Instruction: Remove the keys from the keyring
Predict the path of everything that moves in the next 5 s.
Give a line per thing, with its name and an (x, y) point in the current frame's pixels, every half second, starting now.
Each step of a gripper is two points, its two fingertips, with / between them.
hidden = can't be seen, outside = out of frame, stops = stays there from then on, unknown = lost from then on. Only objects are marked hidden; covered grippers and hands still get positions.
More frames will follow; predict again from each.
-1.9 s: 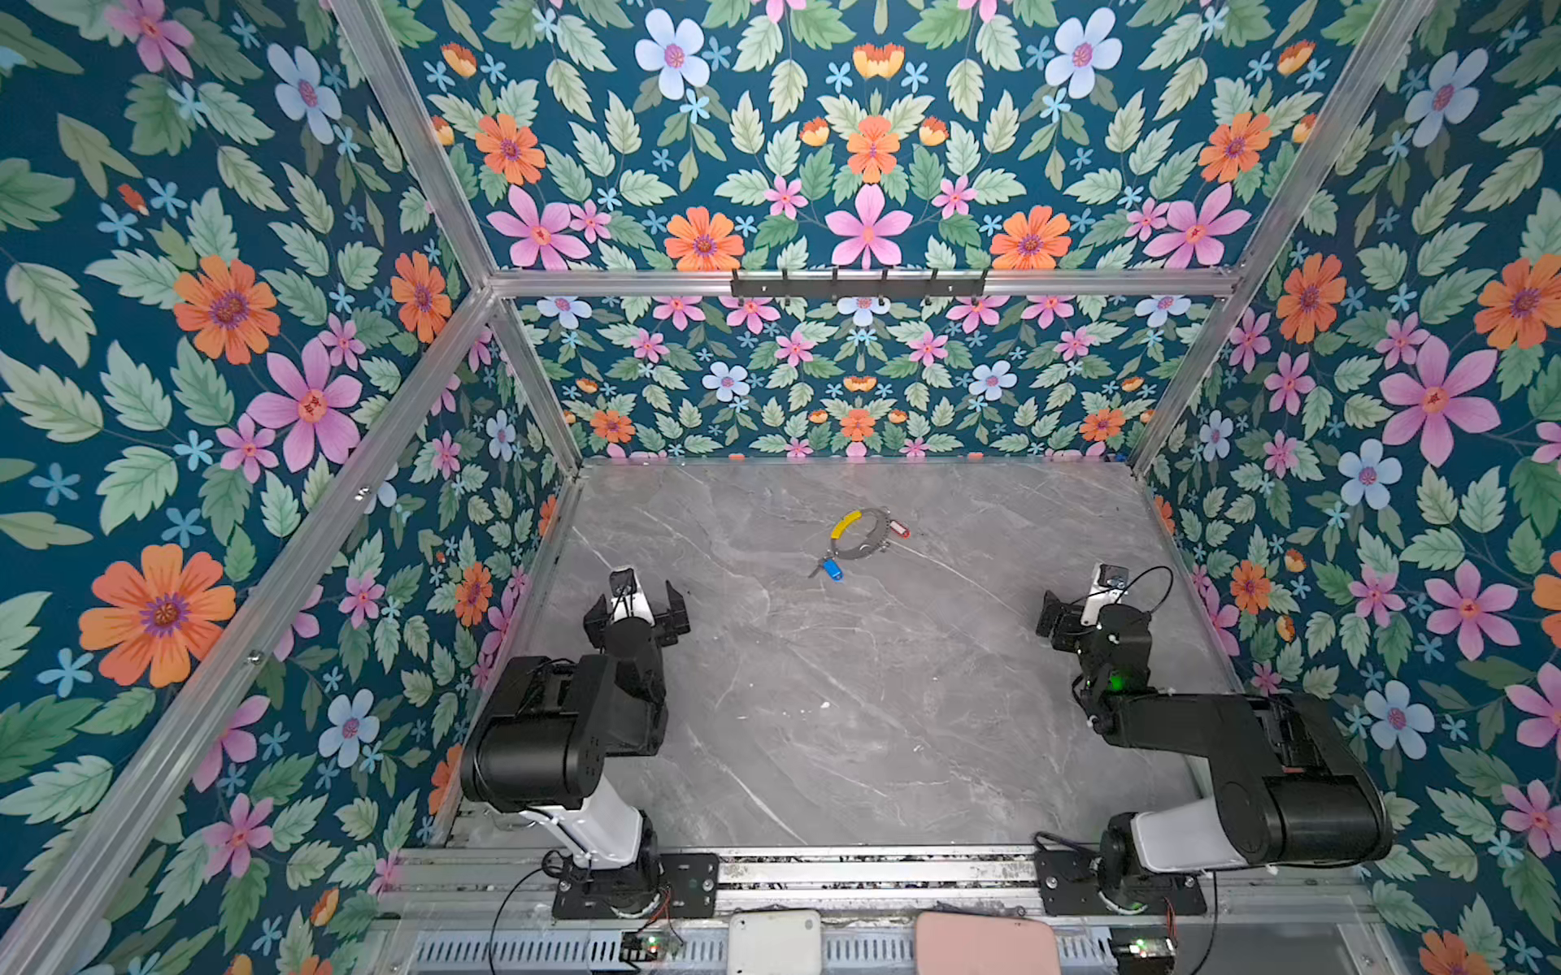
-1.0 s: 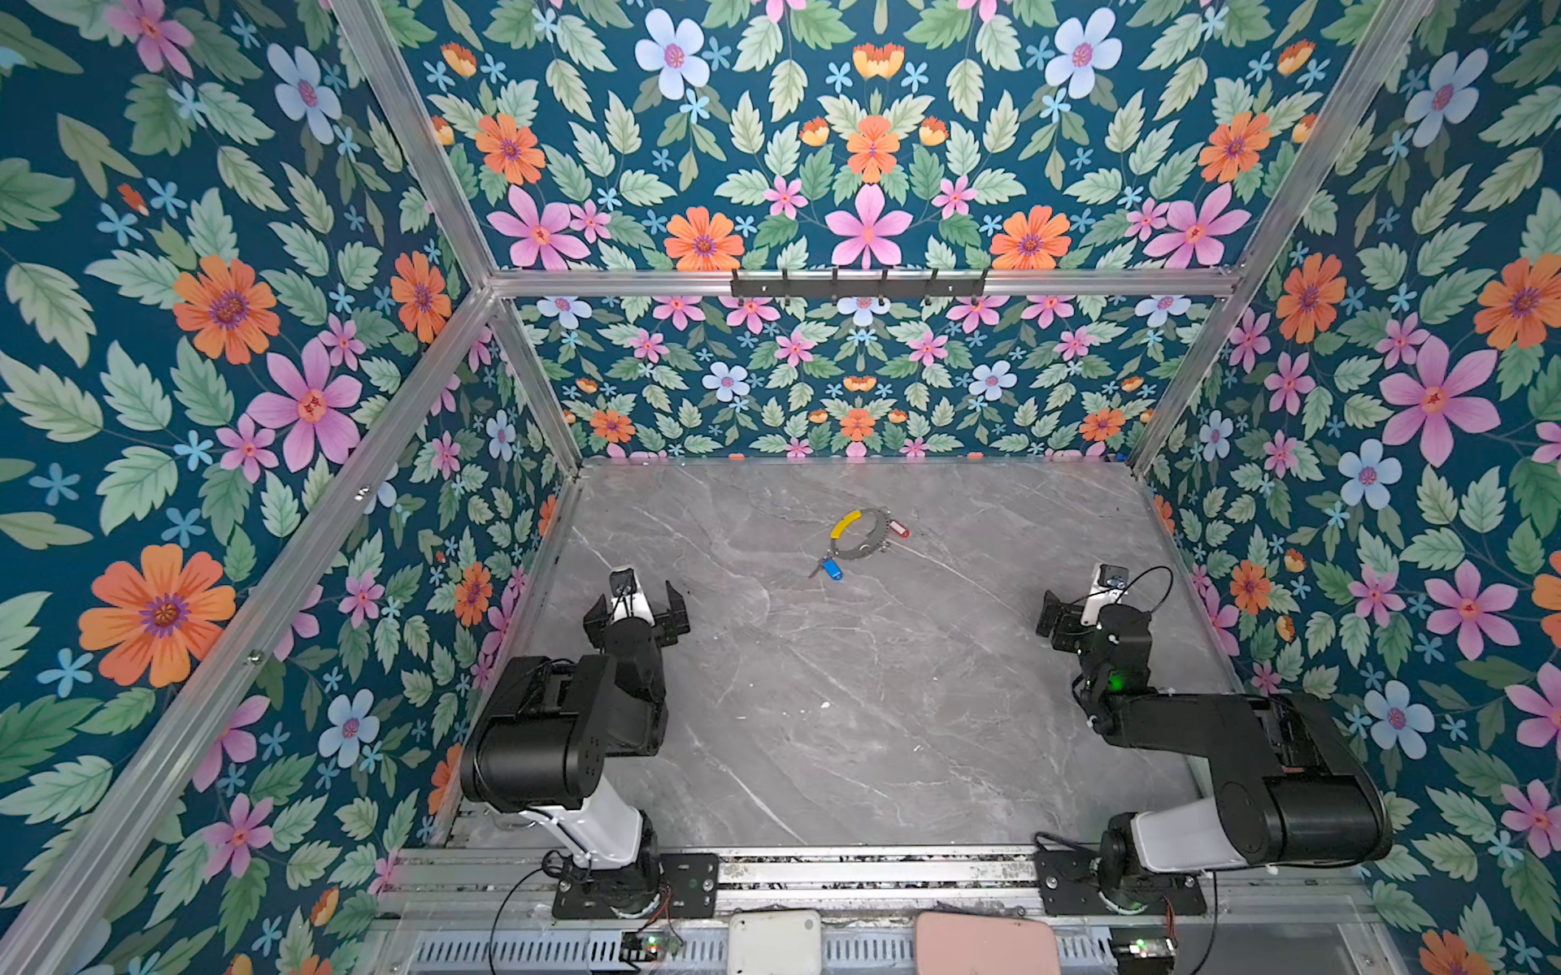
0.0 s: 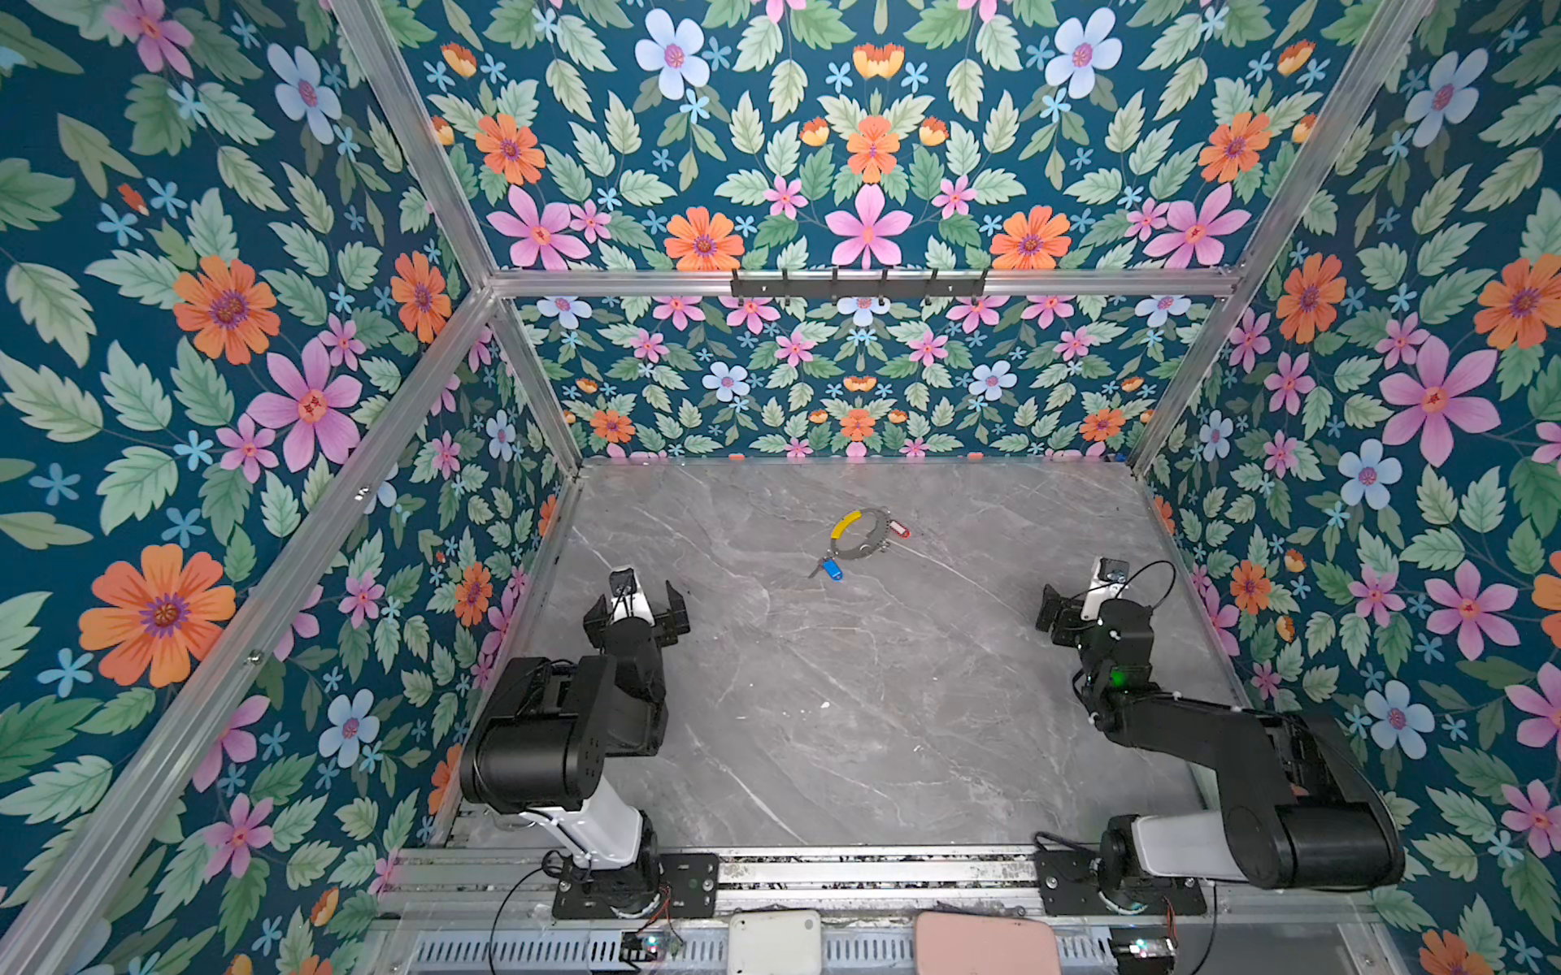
large metal keyring with yellow sleeve: (859, 534) (859, 534) (859, 534) (859, 534) (859, 534) (859, 534) (859, 534) (854, 562) (851, 596) (851, 626) (849, 628)
blue-capped key: (829, 568) (829, 568) (829, 568) (829, 568) (829, 568) (832, 570) (834, 575) (834, 615) (837, 658) (842, 695) hidden
red-capped key: (898, 526) (898, 526) (898, 526) (898, 526) (898, 526) (898, 526) (898, 526) (883, 535) (865, 551) (849, 572) (849, 578)
robot's left gripper: (603, 597)/(662, 584) (585, 574)/(647, 555) (592, 573)/(635, 532) (752, 512)/(784, 503) (818, 520)/(843, 520) (824, 545)/(839, 547) (835, 551)/(835, 551) (839, 581)/(839, 581) (848, 639)/(848, 639) (852, 659)/(852, 659) (859, 643)/(859, 643)
robot's right gripper: (1049, 589)/(1109, 598) (1048, 551)/(1111, 561) (1040, 557)/(1085, 591) (990, 573)/(1030, 594) (968, 578)/(1006, 594) (965, 582)/(1003, 596) (964, 582)/(1002, 597) (942, 582)/(977, 593) (891, 596)/(924, 602) (882, 616)/(911, 623) (867, 626)/(883, 641)

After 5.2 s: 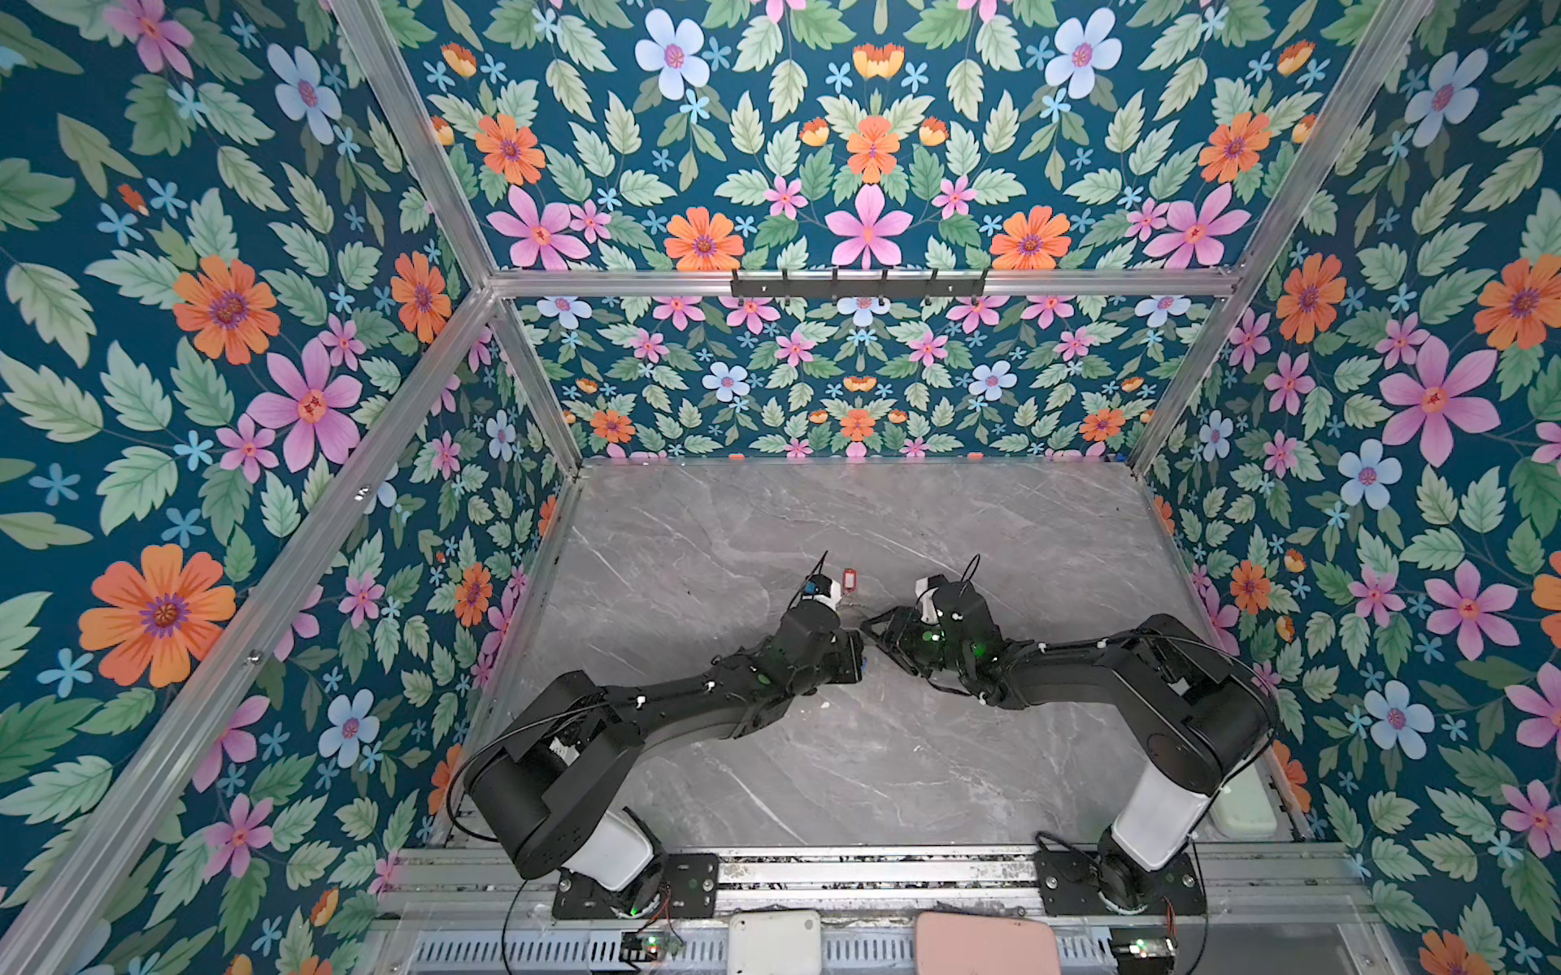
large metal keyring with yellow sleeve: (849, 629) (848, 619) (847, 609) (854, 594) (860, 579) (855, 574) (855, 565) stops
blue-capped key: hidden hidden (873, 643) (882, 641) (890, 637) (888, 630) (887, 624) stops
red-capped key: (849, 580) (835, 591) (822, 602) (827, 591) (831, 576) (815, 569) (815, 559) (819, 550) (811, 556) stops
robot's left gripper: (861, 644)/(861, 644) (860, 649)/(869, 649) (818, 642)/(839, 638) (830, 608)/(846, 611) (837, 592)/(846, 594) (842, 589)/(844, 589) (842, 583)/(842, 583) stops
robot's right gripper: (864, 625)/(878, 640) (867, 627)/(868, 629) (872, 610)/(873, 611) (886, 583)/(887, 584) (888, 578)/(888, 579) (883, 573)/(883, 573) (884, 571)/(888, 577) (921, 564)/(940, 573) (919, 609)/(941, 605) (899, 612)/(913, 604) (891, 600)/(901, 594)

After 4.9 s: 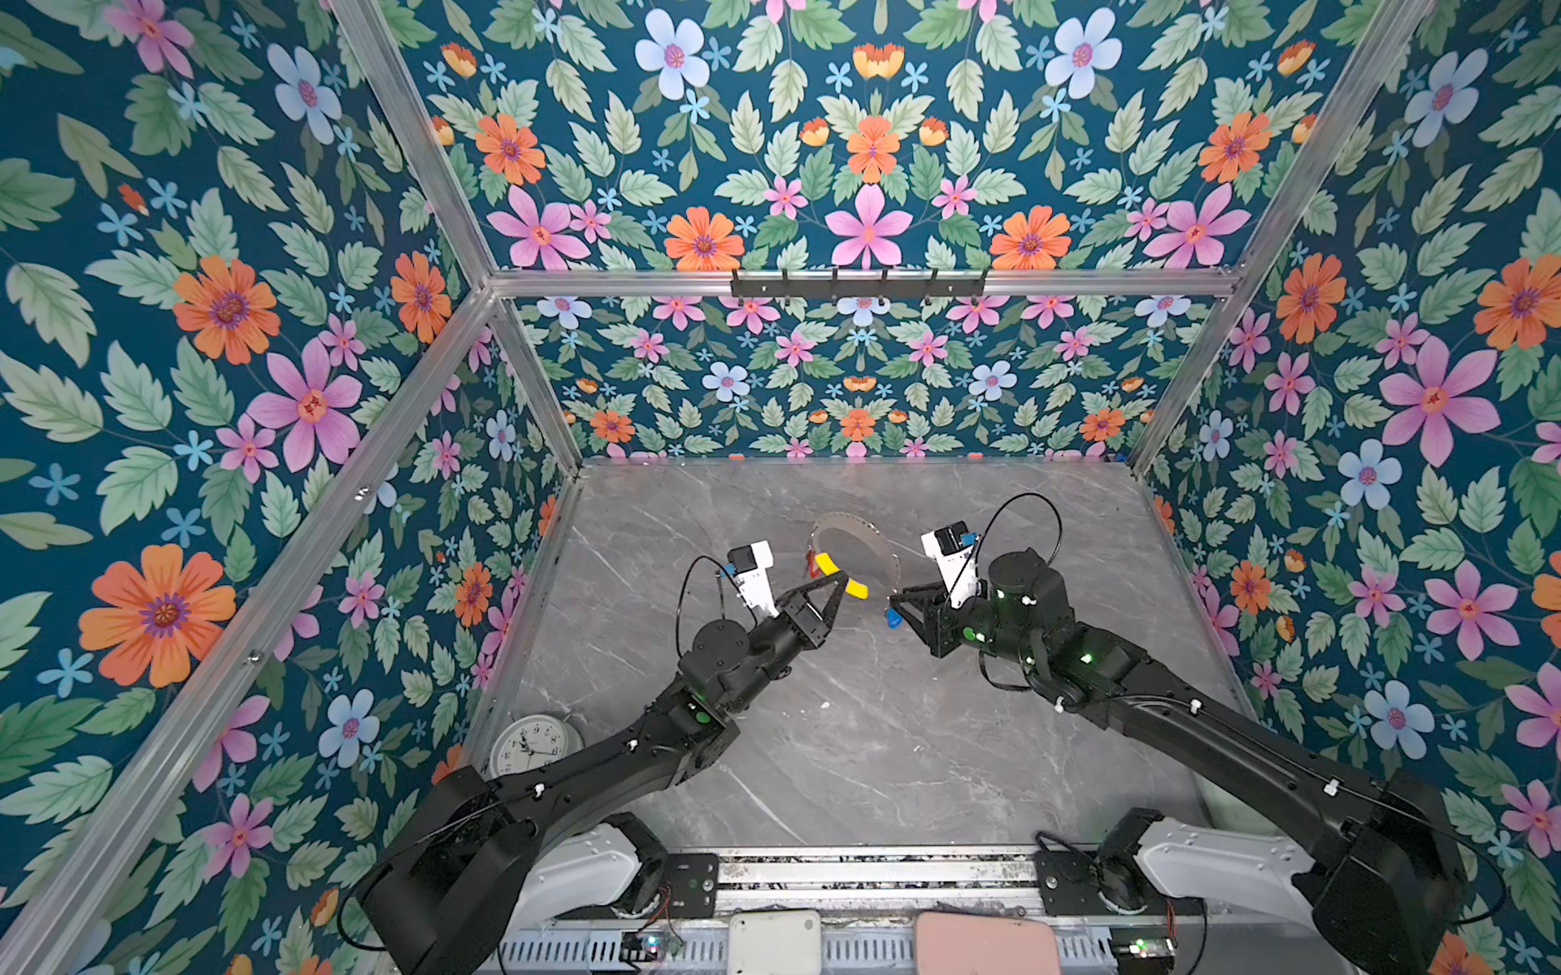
large metal keyring with yellow sleeve: (851, 556) (851, 558) (869, 576) (908, 615) (930, 646) (904, 655) (893, 665) (885, 675) (879, 685) stops
blue-capped key: (893, 617) (892, 617) (888, 619) hidden hidden (895, 634) (897, 645) (898, 658) stops
red-capped key: (810, 561) (810, 563) (844, 587) (917, 638) (959, 676) (913, 680) (894, 694) (878, 711) (864, 727) (874, 736) (888, 735)
robot's left gripper: (843, 575)/(844, 575) (843, 576)/(843, 576) (841, 578)/(842, 578) (840, 589)/(846, 586) (827, 604)/(840, 599) (842, 589)/(866, 596) (892, 612)/(898, 621) (886, 639)/(888, 648) (887, 645)/(889, 656) (874, 632)/(875, 645) (873, 632)/(873, 641)
robot's right gripper: (892, 601)/(903, 594) (893, 597)/(896, 596) (896, 598)/(897, 598) (898, 593)/(898, 593) (908, 597)/(909, 596) (905, 612)/(905, 612) (901, 642)/(901, 641) stops

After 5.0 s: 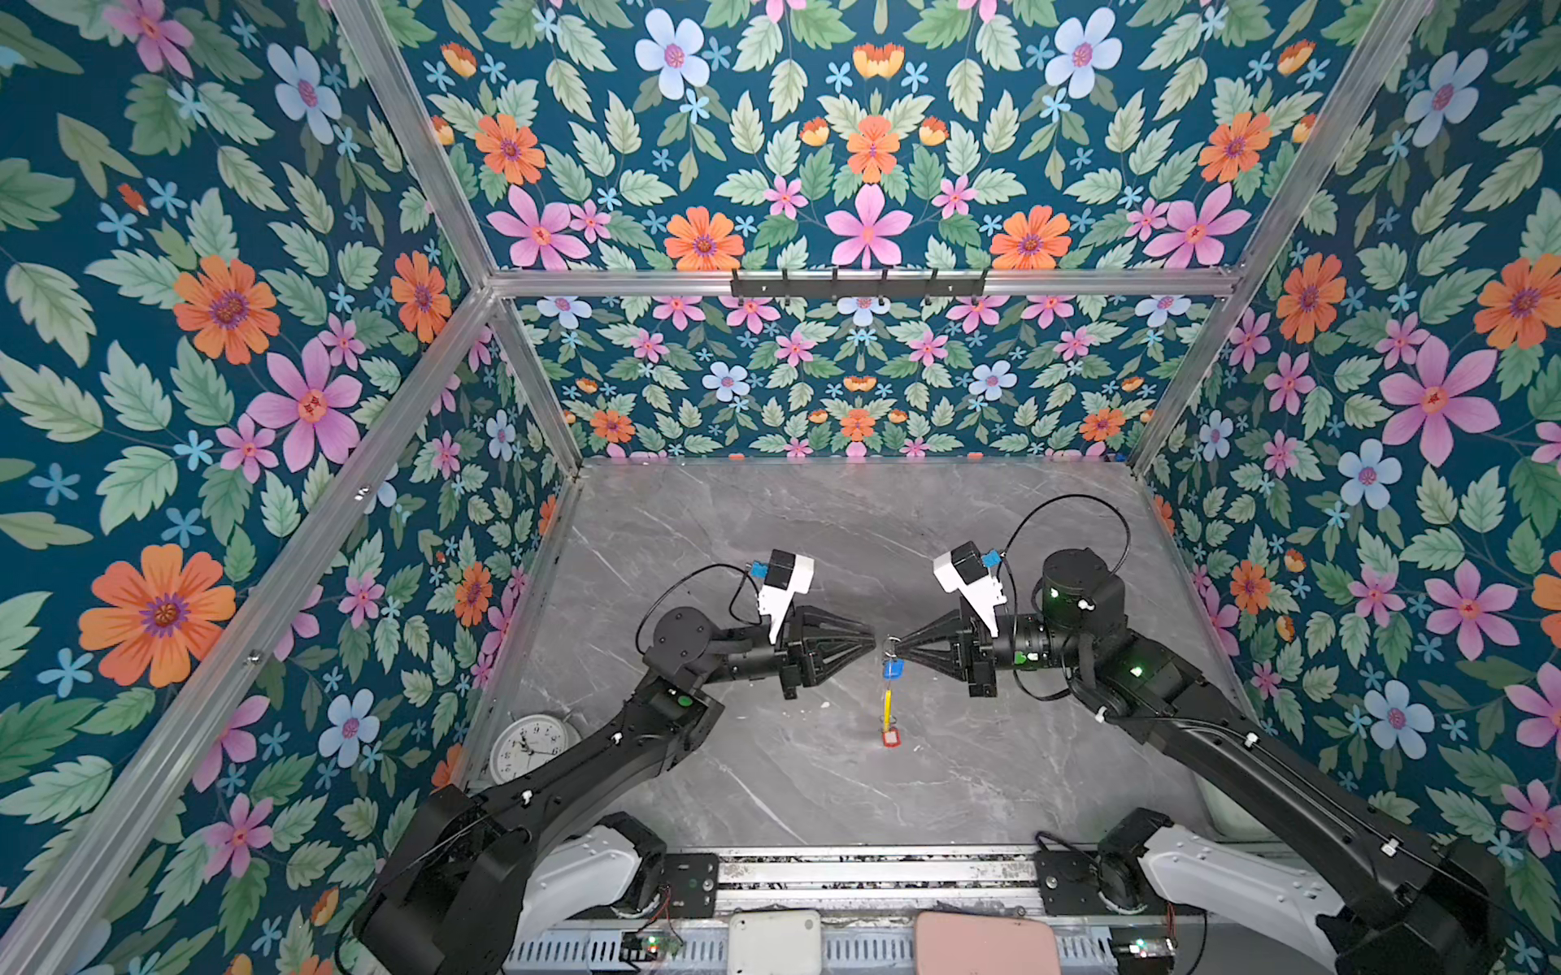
red-capped key: (890, 736) (870, 726) (865, 726) (872, 724) (879, 730) (877, 706) (882, 719) (880, 737) (879, 731) (874, 733) (889, 694)
robot's right gripper: (896, 648)/(896, 647) (889, 643)/(889, 643) (887, 643)/(887, 643) (888, 642)/(888, 641) (898, 634)/(901, 611) (905, 622)/(910, 600) (887, 623)/(887, 610) (897, 630)/(896, 614) (889, 629)/(889, 622) (887, 626)/(887, 625) (907, 624)/(907, 623)

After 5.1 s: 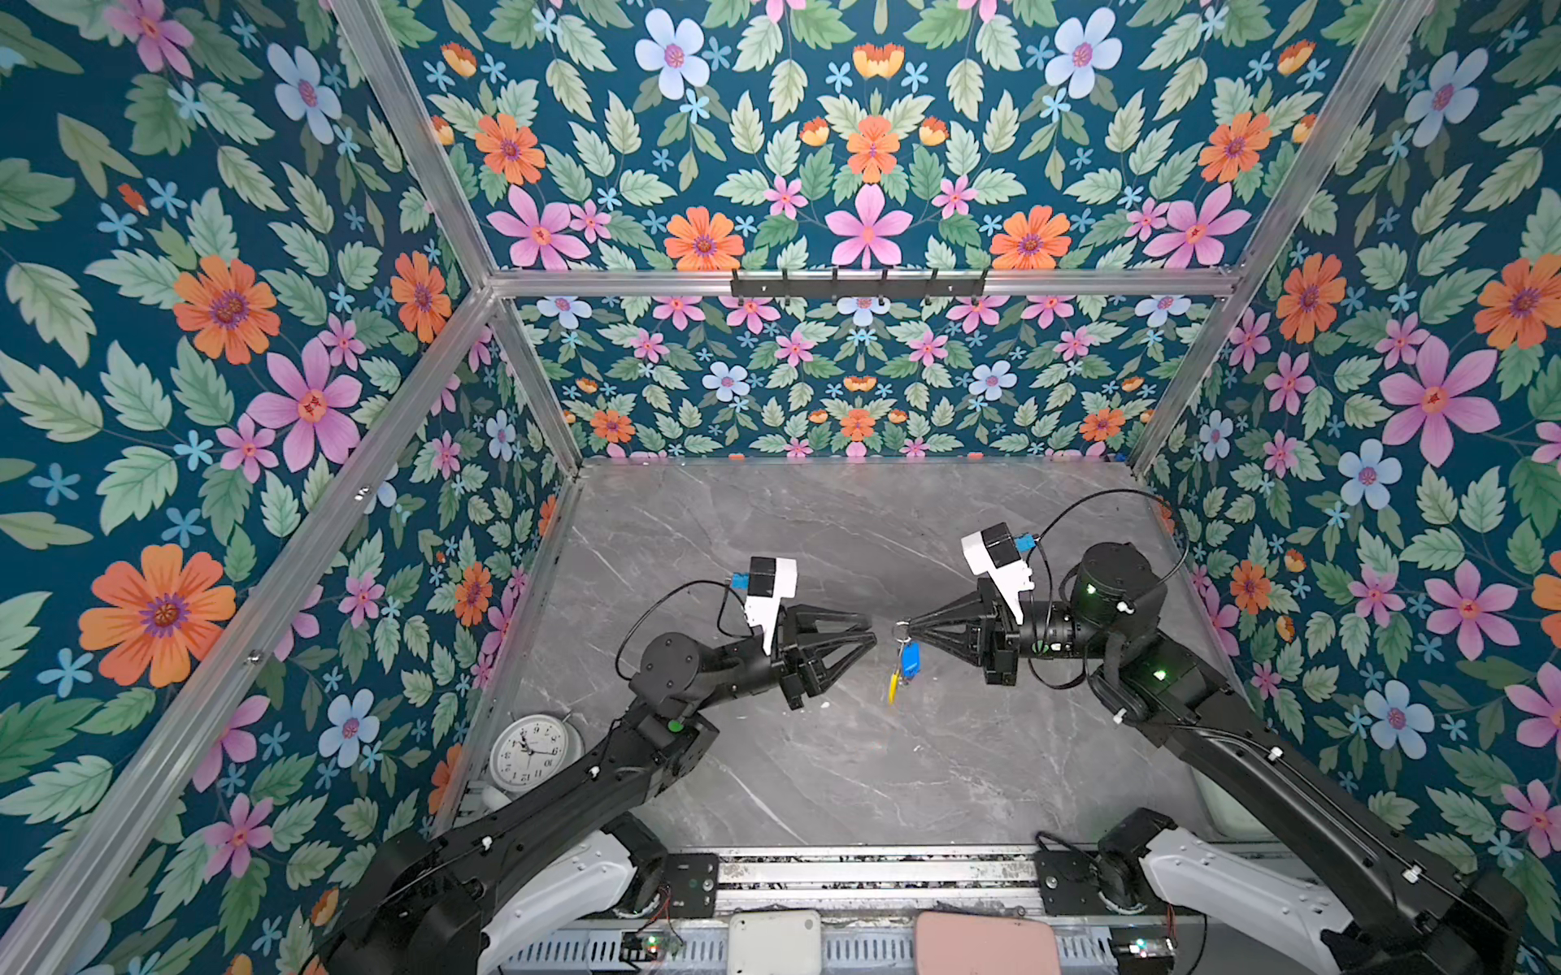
large metal keyring with yellow sleeve: (898, 663) (898, 700) (898, 680) (897, 683) (897, 692) (897, 679) (881, 672) stops
red-capped key: (895, 680) (878, 780) (888, 729) (893, 736) (889, 767) (893, 734) (869, 720) (873, 740) (871, 733) (857, 692) (862, 717)
robot's left gripper: (869, 619)/(873, 635) (883, 623)/(882, 636) (890, 629)/(891, 637) (894, 634)/(894, 638) (897, 640)/(897, 640) (886, 632)/(886, 632) stops
robot's right gripper: (910, 628)/(910, 627) (912, 641)/(911, 640) (907, 635)/(907, 634) (905, 636)/(905, 635) (902, 636)/(901, 635) (905, 641)/(909, 610) (903, 645)/(908, 616) (890, 664)/(890, 638) (887, 658)/(887, 650) (886, 660)/(886, 659) (882, 665)/(882, 664)

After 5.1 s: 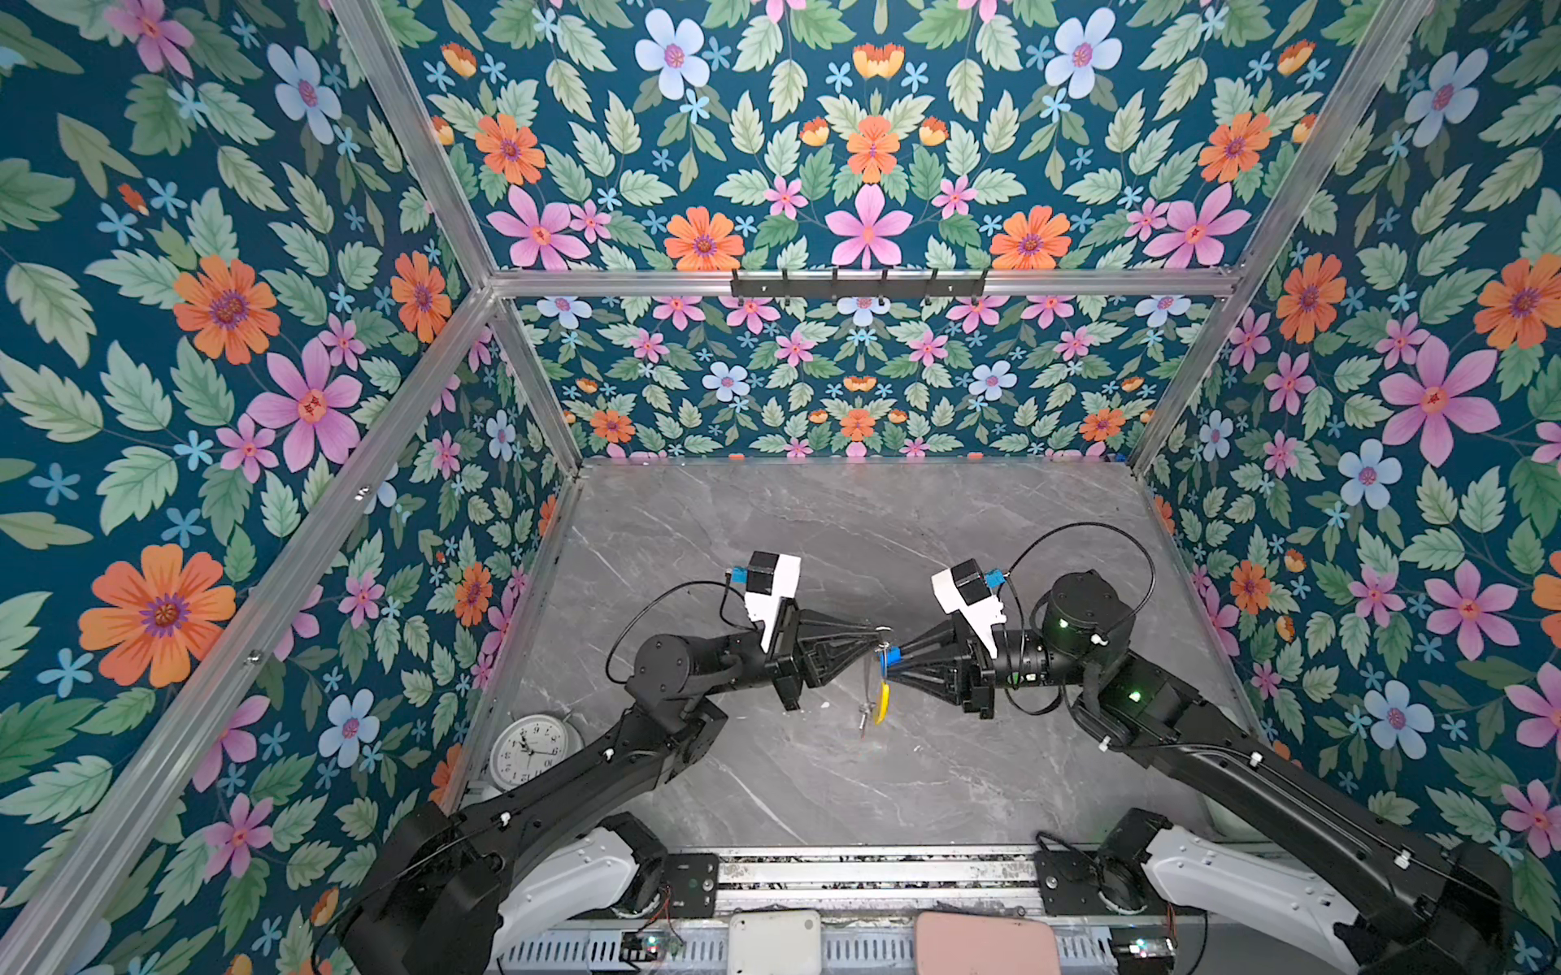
robot's right gripper: (886, 670)/(886, 659) (909, 638)/(913, 606) (888, 633)/(887, 614) (884, 630)/(884, 624) (883, 627)/(883, 626) (894, 632)/(894, 631) (894, 645)/(894, 644) (892, 644)/(892, 644) (890, 637)/(892, 622) (912, 639)/(920, 611) (915, 657)/(922, 629)

